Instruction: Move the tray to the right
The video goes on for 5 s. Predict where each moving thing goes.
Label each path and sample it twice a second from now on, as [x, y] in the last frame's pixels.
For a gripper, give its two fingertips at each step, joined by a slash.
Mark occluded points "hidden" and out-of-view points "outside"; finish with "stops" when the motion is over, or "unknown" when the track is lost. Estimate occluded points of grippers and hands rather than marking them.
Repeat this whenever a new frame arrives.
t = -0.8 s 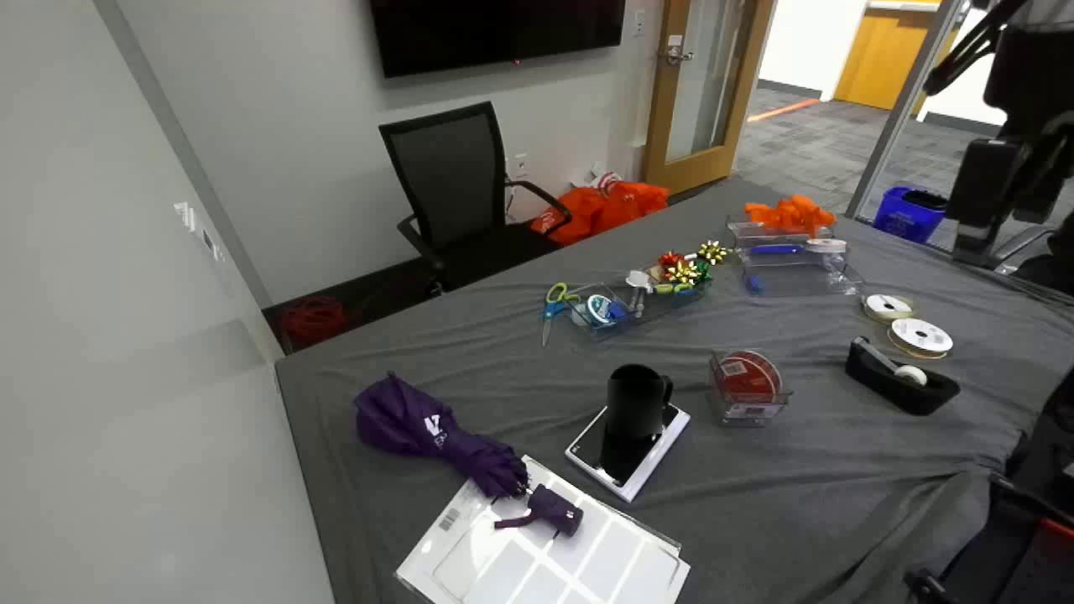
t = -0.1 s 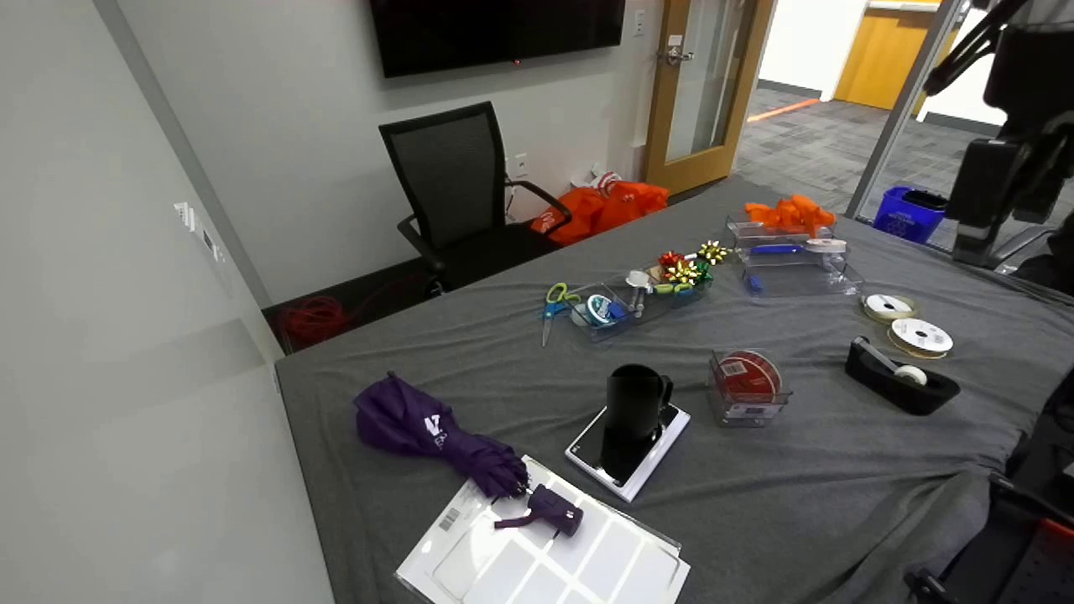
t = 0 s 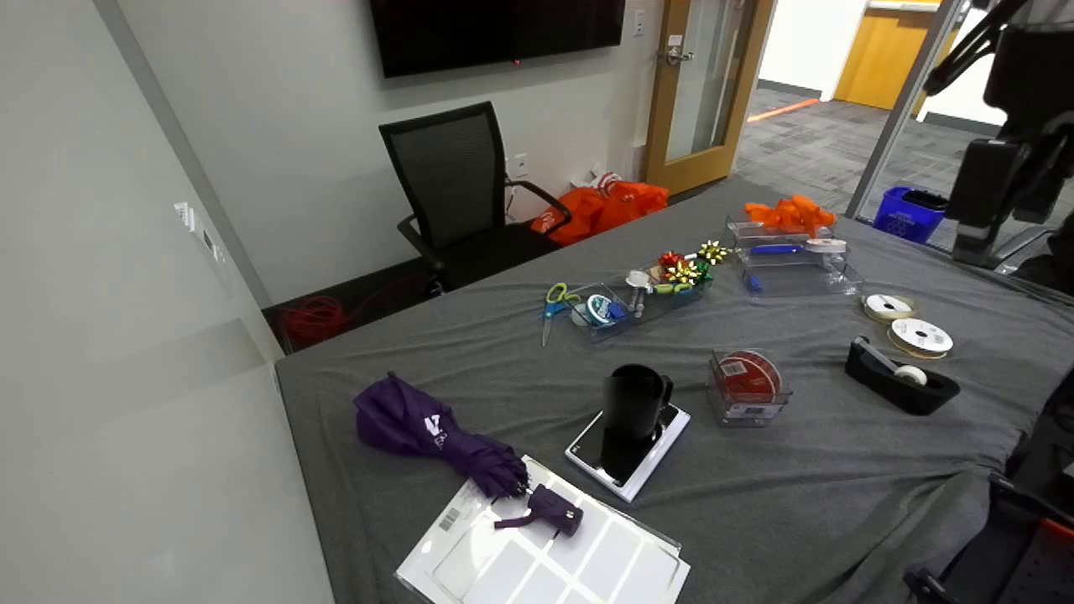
gripper: [1021, 215]/[967, 253] [1021, 215]/[967, 253] [1021, 215]/[967, 253] [981, 194]/[924, 216] [932, 201]/[869, 203] [884, 251]/[826, 253] [852, 290]/[801, 294] [841, 299]/[792, 300] [841, 304]/[792, 306] [830, 330]/[781, 329] [813, 349]/[768, 347]

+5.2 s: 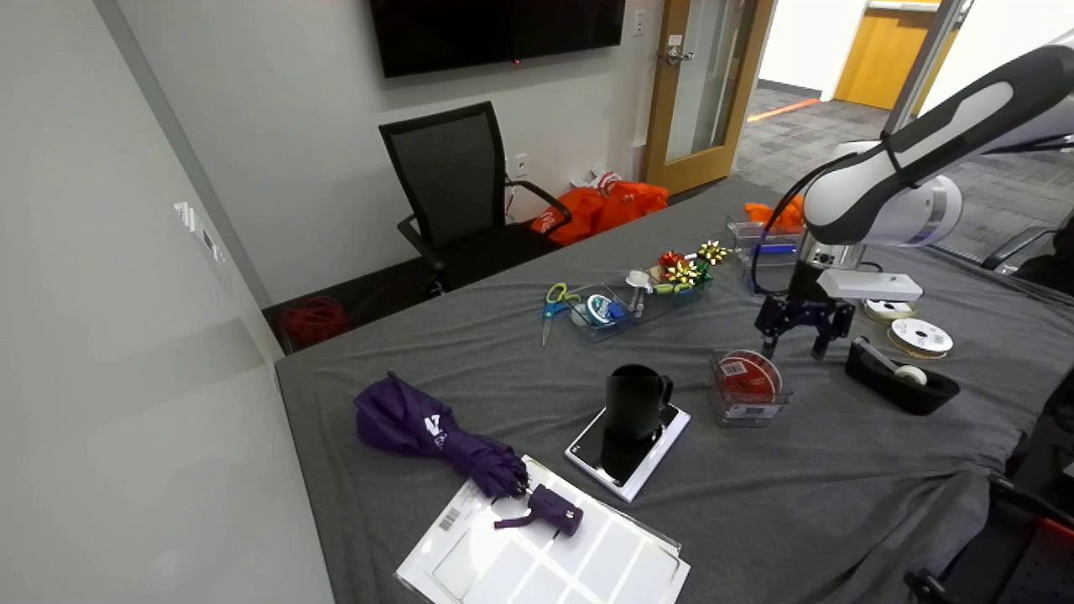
clear plastic tray holding red ribbon spools: [748, 389] [750, 387] [752, 385] [753, 382] [751, 379] [742, 349] [734, 309] [731, 293] stops
gripper: [814, 356]/[770, 355] [812, 366]/[771, 366] [787, 368]/[768, 367] [775, 366]/[772, 366] [774, 365]/[771, 365] [765, 341]/[762, 341] [768, 303]/[764, 302] [771, 295]/[767, 293] [766, 298]/[764, 297] [766, 297]/[756, 291] [778, 296]/[748, 278]

